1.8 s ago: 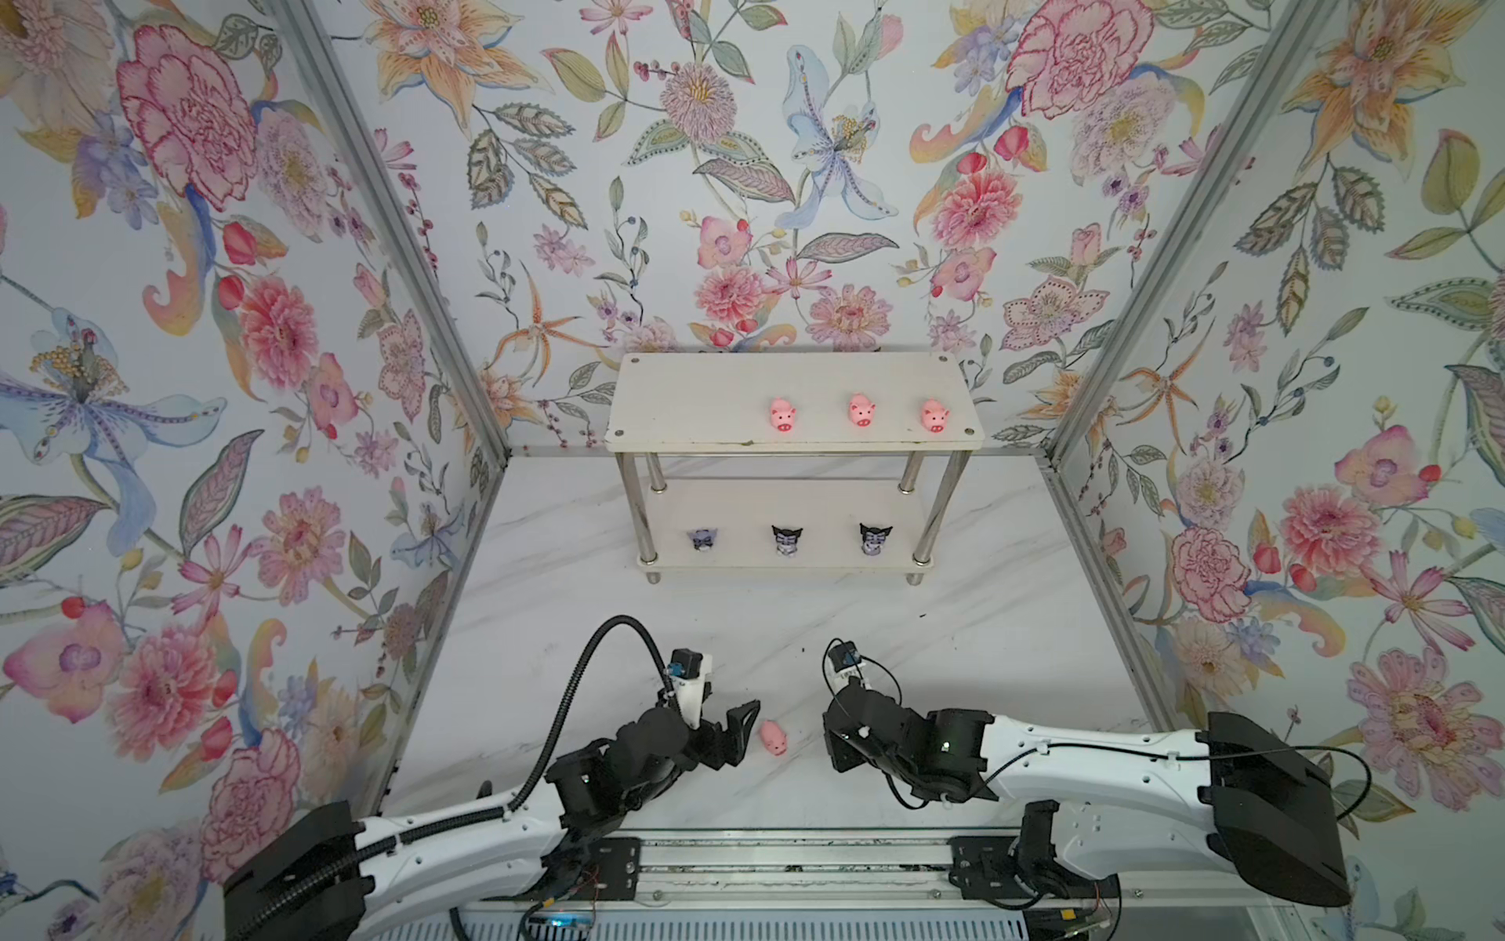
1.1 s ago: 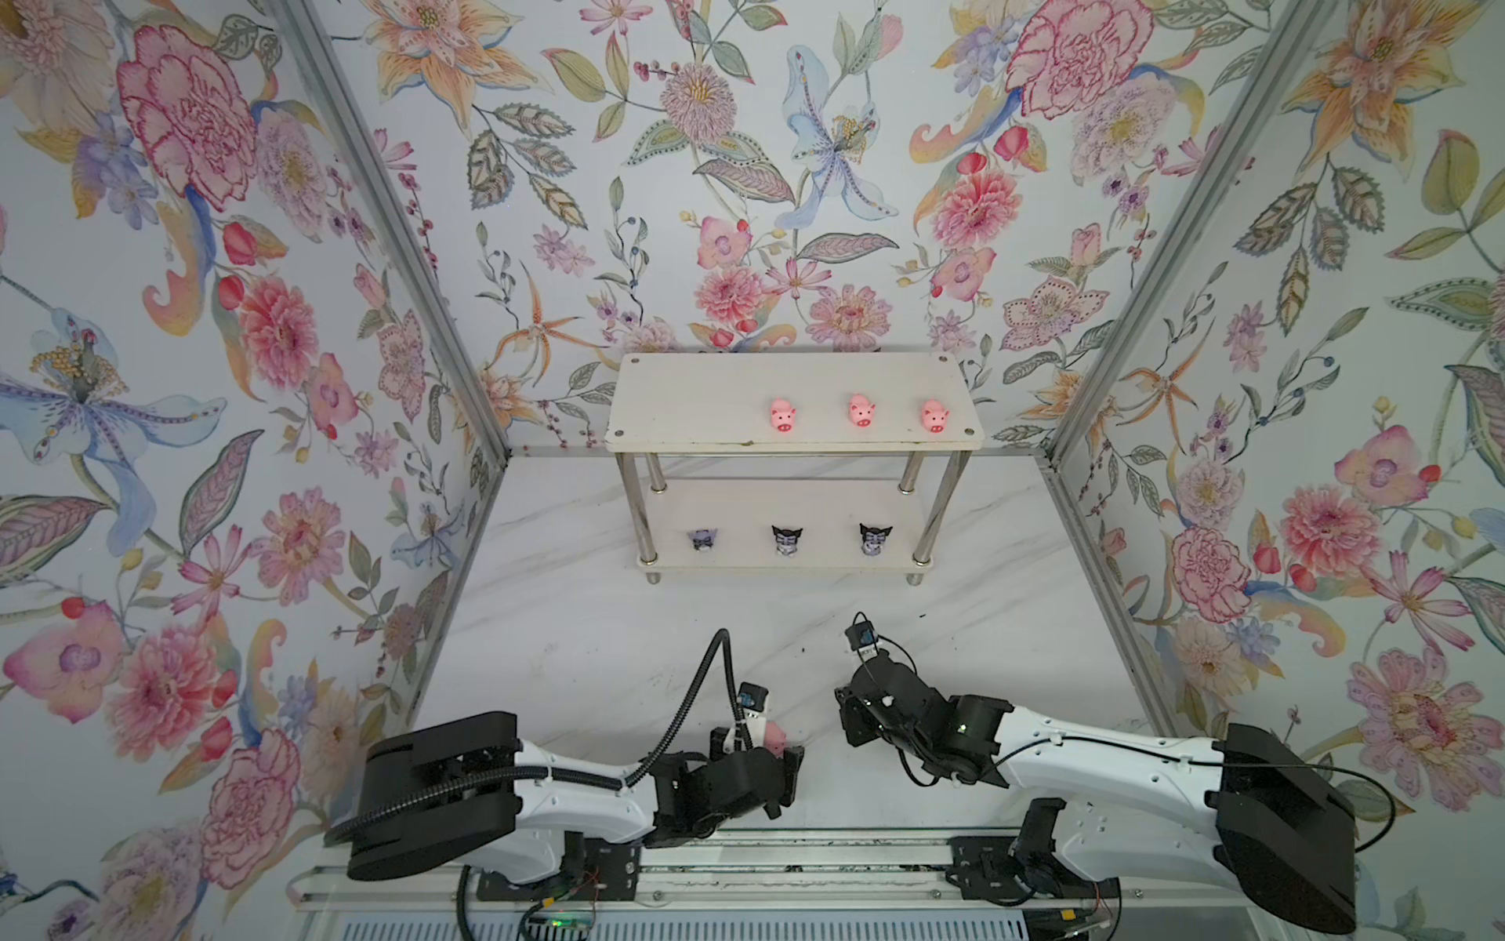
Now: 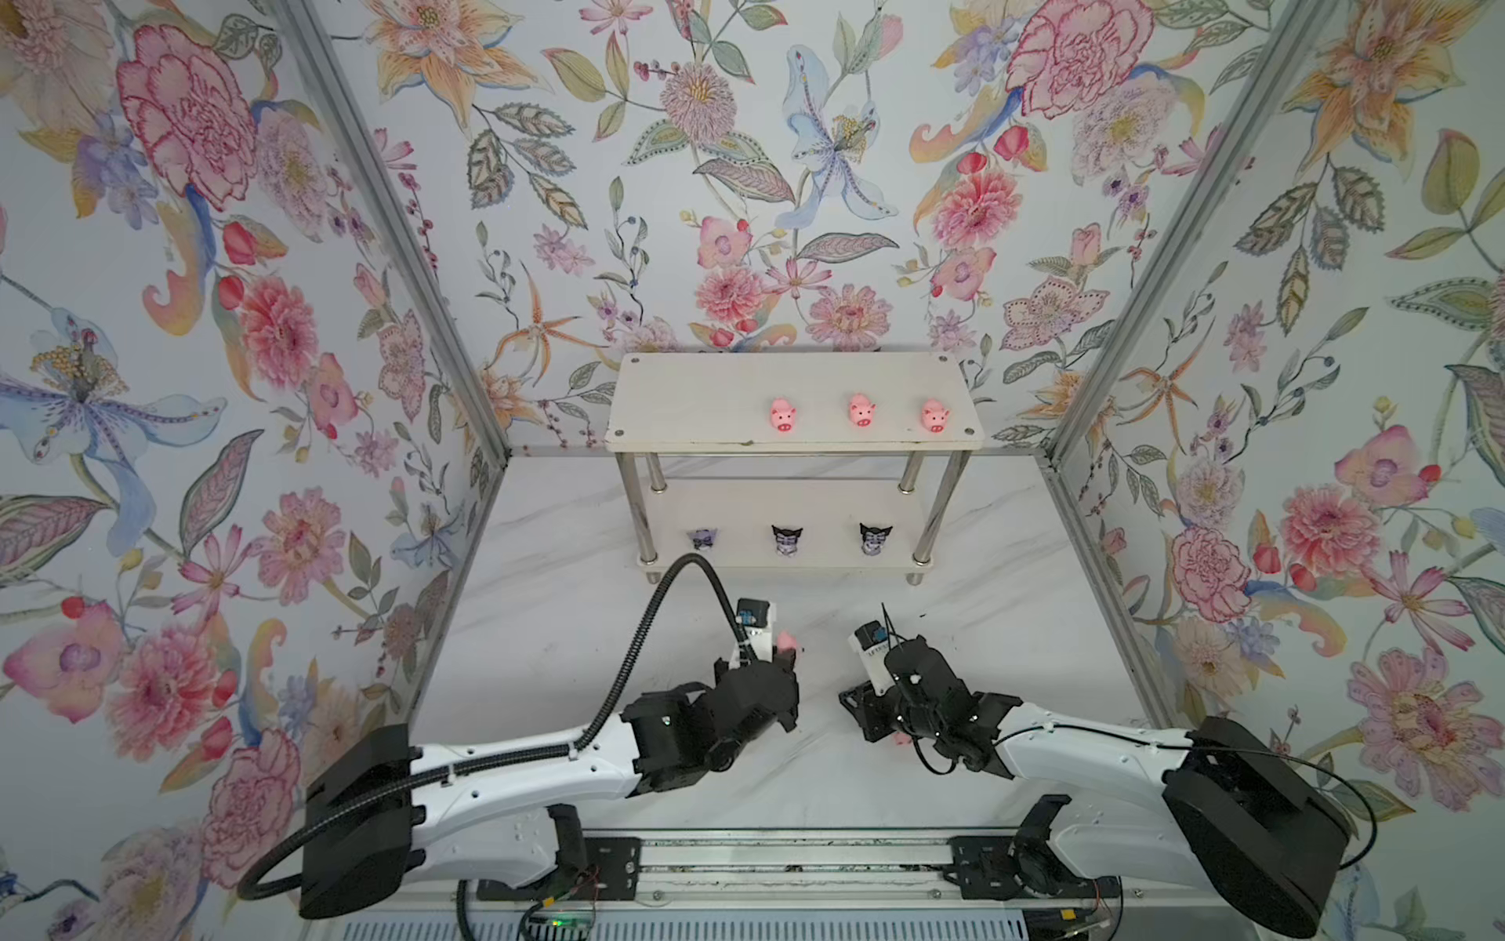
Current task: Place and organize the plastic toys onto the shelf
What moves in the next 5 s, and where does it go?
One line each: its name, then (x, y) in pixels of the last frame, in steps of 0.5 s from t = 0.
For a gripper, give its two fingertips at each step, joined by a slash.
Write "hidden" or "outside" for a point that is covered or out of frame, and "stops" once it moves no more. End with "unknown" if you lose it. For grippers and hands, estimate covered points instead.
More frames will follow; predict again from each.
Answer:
pink toy pig: (785, 647) (731, 452) hidden hidden hidden hidden hidden hidden hidden hidden hidden
left gripper: (771, 647)/(795, 652) (717, 454)/(743, 456) (708, 409)/(736, 414) (707, 409)/(735, 414) (700, 409)/(729, 412) (698, 409)/(727, 412) (698, 409)/(727, 412) (695, 409)/(728, 412) (690, 408)/(729, 412) (675, 407)/(719, 411) (647, 405)/(694, 410)

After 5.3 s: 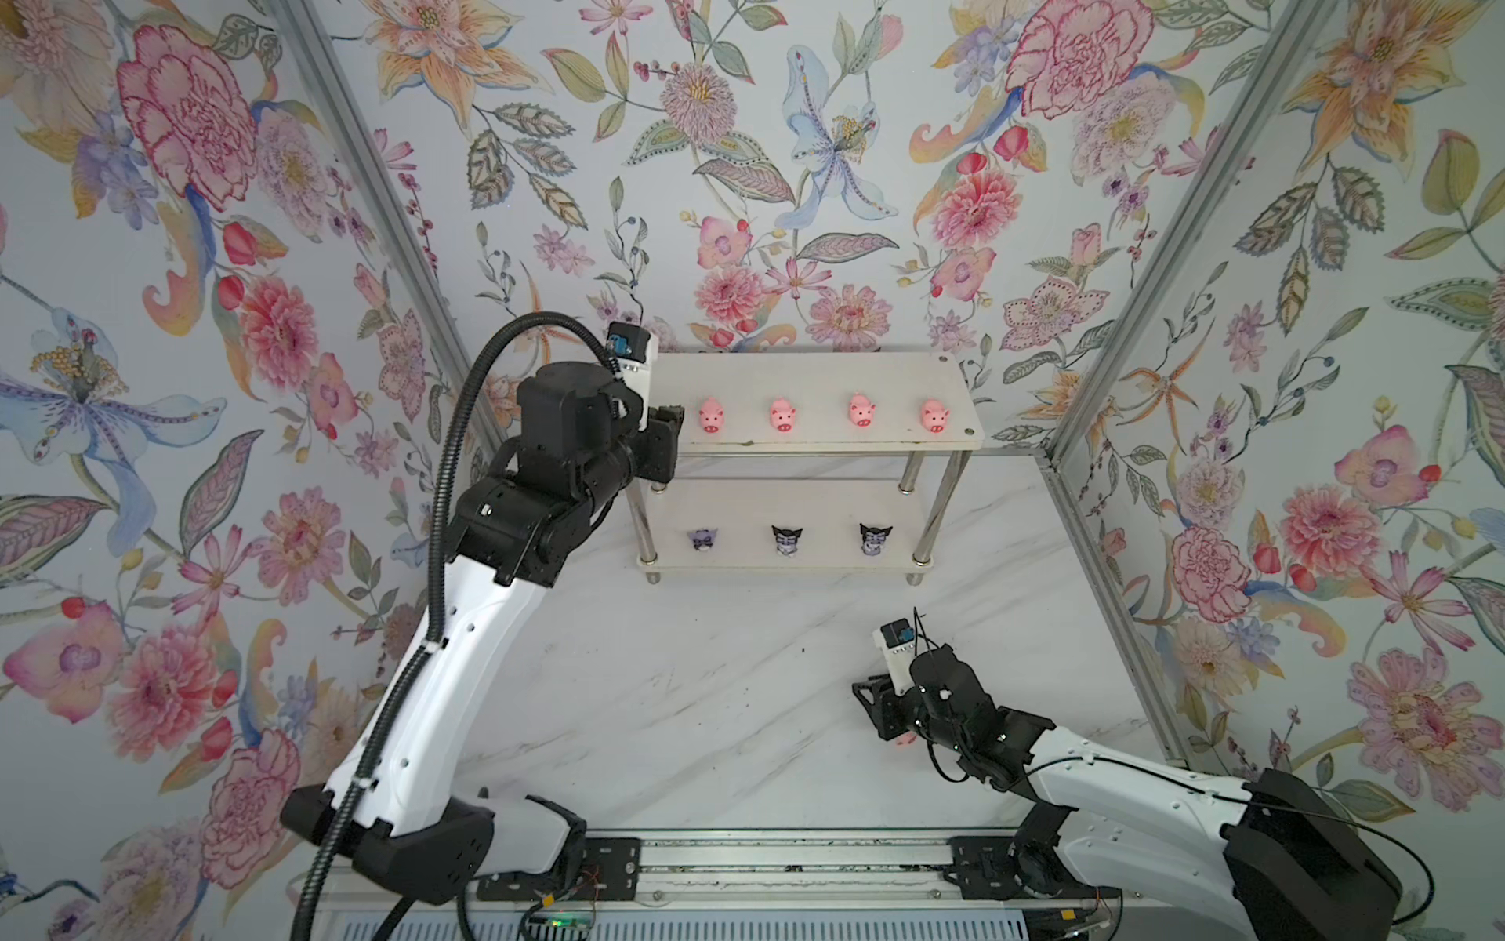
pink toy pig: (903, 734) (903, 734) hidden hidden (835, 692) (829, 690) (814, 685) hidden hidden hidden hidden
left gripper: (630, 405)/(680, 409) (715, 581)/(760, 593) (715, 613)/(760, 624) (703, 626)/(748, 638) (735, 641)/(771, 654) (766, 656)/(794, 671) (797, 668)/(817, 686) (821, 666)/(838, 685) (821, 649)/(837, 666) (649, 447)/(677, 449) (647, 407)/(675, 409)
right gripper: (872, 718)/(854, 685) (901, 739)/(887, 701) (858, 749)/(845, 722) (790, 743)/(771, 718) (867, 743)/(865, 706) (849, 726)/(846, 692) (840, 697)/(835, 666) (894, 693)/(890, 658) (903, 692)/(894, 656) (896, 692)/(882, 659) (896, 692)/(882, 659)

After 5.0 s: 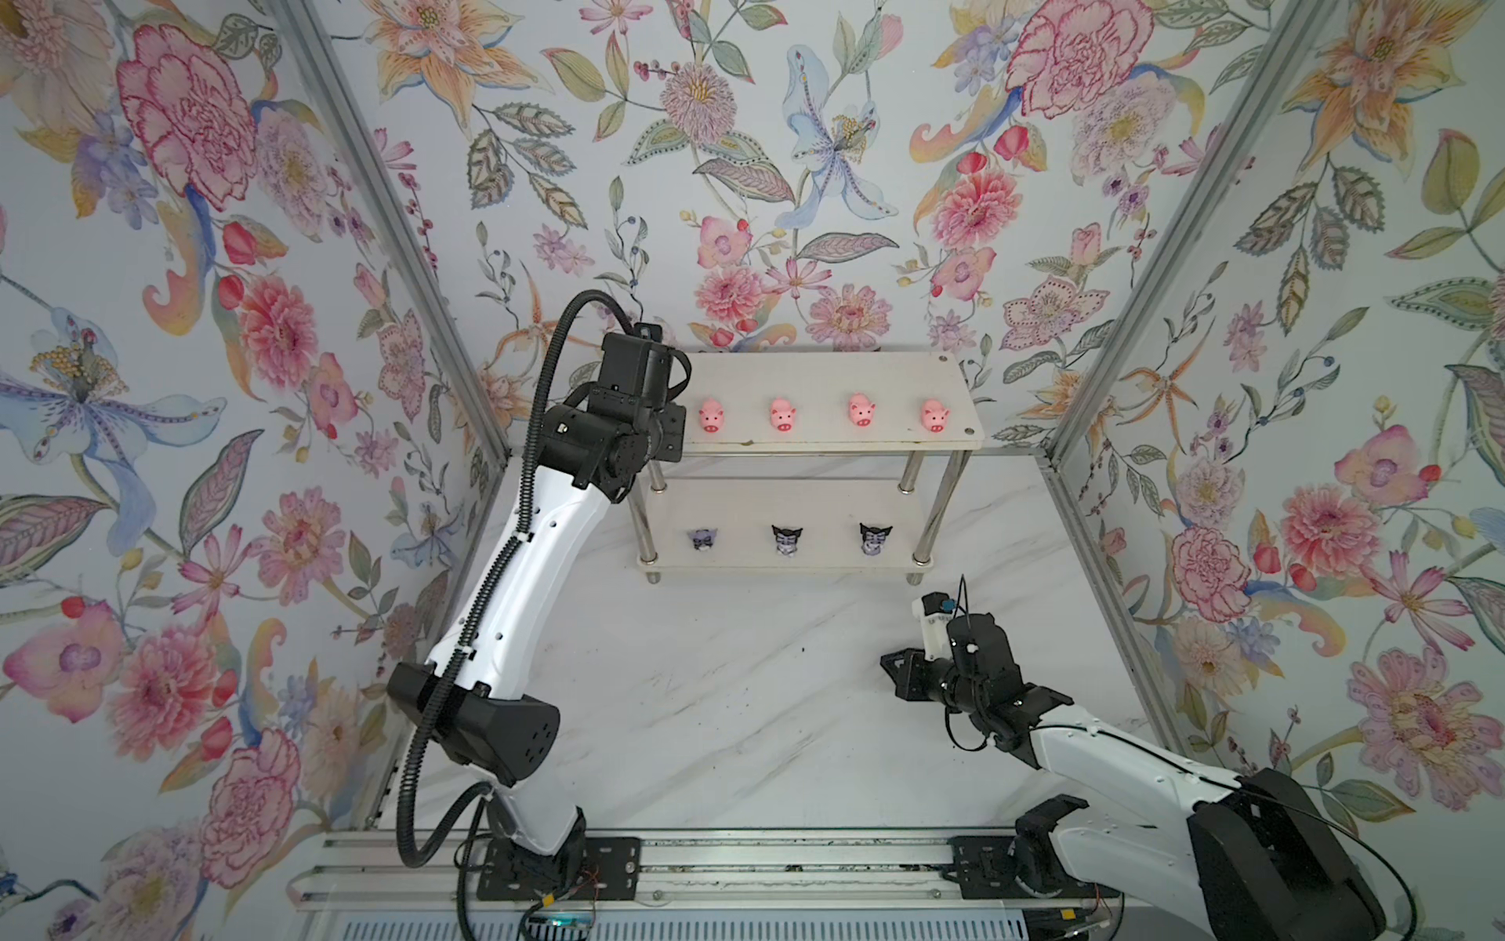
left gripper: (647, 407)/(675, 409) (633, 407)/(661, 409) (630, 406)/(662, 408) (625, 402)/(666, 404) (621, 393)/(670, 396) (586, 432)/(642, 432) (550, 539)/(606, 536) (552, 607)/(608, 605) (538, 597)/(596, 595) (531, 581)/(588, 579) (526, 578)/(586, 575)
right gripper: (896, 692)/(882, 659) (896, 692)/(882, 659) (896, 692)/(882, 659) (896, 692)/(882, 659) (896, 692)/(882, 659) (902, 688)/(890, 653) (918, 675)/(914, 634) (937, 657)/(948, 611) (949, 638)/(966, 595) (957, 630)/(969, 595) (964, 618)/(970, 585)

